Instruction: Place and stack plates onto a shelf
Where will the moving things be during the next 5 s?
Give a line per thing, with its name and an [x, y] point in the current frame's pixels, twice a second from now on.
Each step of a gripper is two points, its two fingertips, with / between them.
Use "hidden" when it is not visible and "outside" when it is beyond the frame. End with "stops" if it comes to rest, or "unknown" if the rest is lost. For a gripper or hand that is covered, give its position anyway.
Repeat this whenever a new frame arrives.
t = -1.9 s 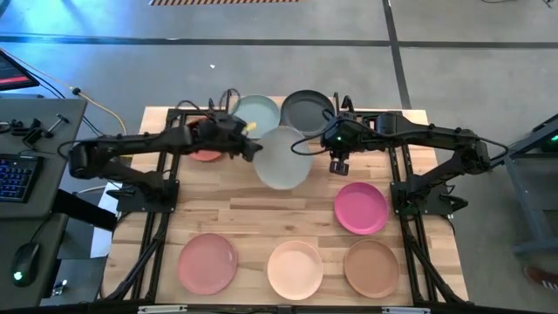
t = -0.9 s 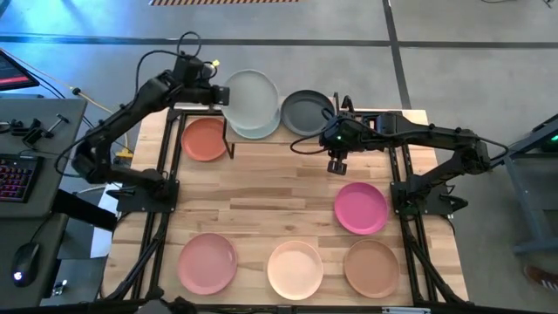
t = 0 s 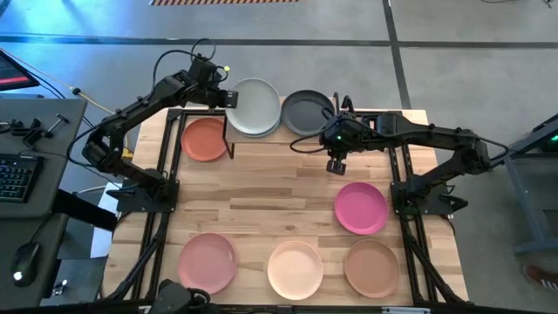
robot's left gripper: [229, 101]/[229, 101] [230, 103]/[233, 103] [228, 108]/[231, 109] [232, 100]/[235, 101] [227, 106]/[230, 107] [234, 117]/[237, 119] [236, 120]/[239, 122] [237, 122]/[239, 123] [237, 122]/[240, 124] [237, 122]/[240, 124] [235, 130]/[238, 132]
robot's right gripper: [325, 148]/[326, 143] [325, 148]/[326, 143] [328, 149]/[329, 144] [329, 149]/[330, 144] [339, 171]/[341, 166] [342, 199]/[345, 194] [336, 211]/[343, 204] [334, 217]/[342, 211] [333, 219]/[340, 213] [338, 221]/[339, 220] [340, 218]/[340, 218]

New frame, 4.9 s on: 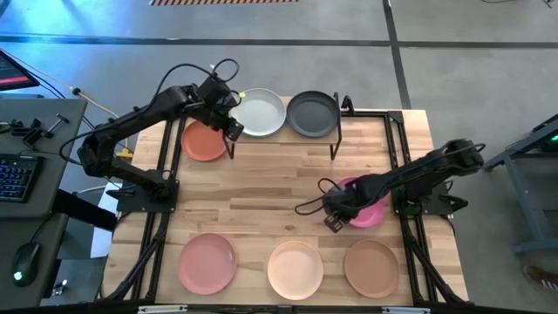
magenta plate: [360, 202] [358, 198] [352, 189] [345, 171] [339, 129] [335, 94] [319, 91] [313, 100] [312, 106] stops
robot's right gripper: [340, 219]/[340, 219] [344, 209]/[344, 209] [348, 196]/[348, 196] [347, 180]/[347, 180] [346, 143]/[346, 143] [333, 113]/[333, 113] [317, 110]/[317, 110] [314, 123]/[314, 123] [311, 129]/[311, 129] [310, 134]/[311, 132] [310, 134]/[311, 128]

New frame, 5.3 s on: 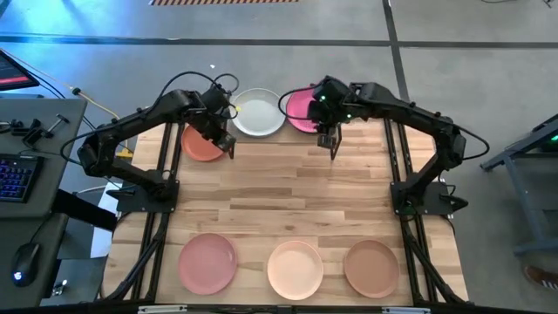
orange plate: [205, 140] [205, 140] [205, 140] [205, 140] [205, 140] [205, 140] [205, 140] [204, 140] [201, 140] [196, 140] [191, 143]
robot's left gripper: [222, 139]/[224, 142] [207, 157]/[210, 160] [199, 153]/[202, 155] [191, 147]/[194, 149] [193, 155]/[196, 156] [199, 155]/[203, 156] [201, 159]/[204, 161] [201, 160]/[204, 161] [203, 162]/[206, 164] stops
robot's right gripper: [315, 128]/[315, 122] [327, 132]/[327, 126] [326, 134]/[327, 128] [326, 134]/[327, 128] [325, 134]/[326, 128] stops

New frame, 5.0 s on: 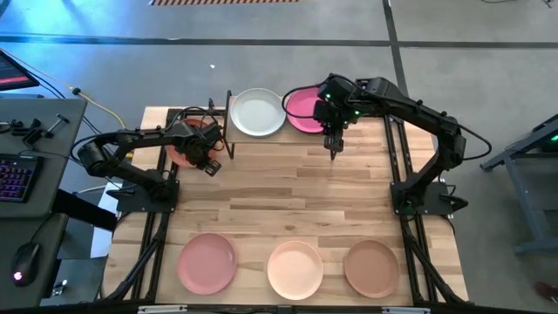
orange plate: [191, 143] [183, 149] [181, 147] [181, 132] [189, 103] [214, 81] [242, 83] [255, 96] [260, 105] [258, 108] [257, 109]
robot's left gripper: [201, 165]/[203, 166] [200, 166]/[200, 166] [200, 156]/[200, 156] [198, 143]/[198, 143] [199, 115]/[199, 115] [223, 96]/[223, 96] [246, 106]/[246, 106] [255, 119]/[255, 119] [251, 125]/[251, 125] [253, 129]/[253, 129] [252, 128]/[253, 130]

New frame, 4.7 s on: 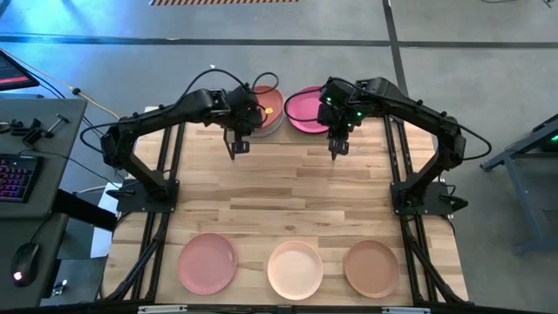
robot's left gripper: [253, 129]/[253, 129] [252, 127]/[253, 131] [245, 132]/[246, 137] [230, 156]/[231, 161] [216, 173]/[217, 177] [208, 196]/[209, 200] [209, 220]/[209, 224] [205, 230]/[206, 234] [202, 233]/[203, 237] [203, 234]/[203, 238] [205, 237]/[205, 237]
robot's right gripper: [328, 139]/[329, 133] [329, 139]/[330, 134] [329, 154]/[330, 149] [327, 192]/[327, 187] [317, 215]/[319, 210] [316, 230]/[319, 225] [319, 237]/[322, 232] stops

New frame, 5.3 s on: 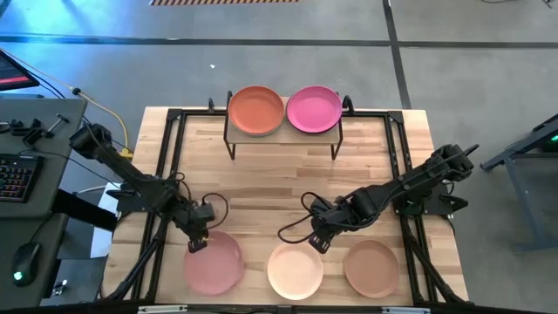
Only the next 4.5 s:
dusty pink plate: [214, 263] [228, 209] [243, 156] [250, 128] [253, 116] [257, 104] [257, 105] stops
robot's left gripper: [207, 235]/[207, 235] [221, 208]/[221, 208] [229, 148]/[229, 148] [218, 93]/[218, 93] [231, 85]/[231, 85] [232, 93]/[232, 93] [233, 95]/[233, 95] [230, 98]/[233, 99] [232, 94]/[236, 95] [234, 101]/[238, 103]
robot's right gripper: [317, 232]/[320, 227] [315, 227]/[318, 223] [308, 202]/[312, 198] [307, 175]/[311, 171] [309, 168]/[312, 164] [309, 168]/[312, 163] [309, 168]/[312, 163] [309, 168]/[312, 163] [314, 170]/[317, 166] [325, 183]/[328, 178]

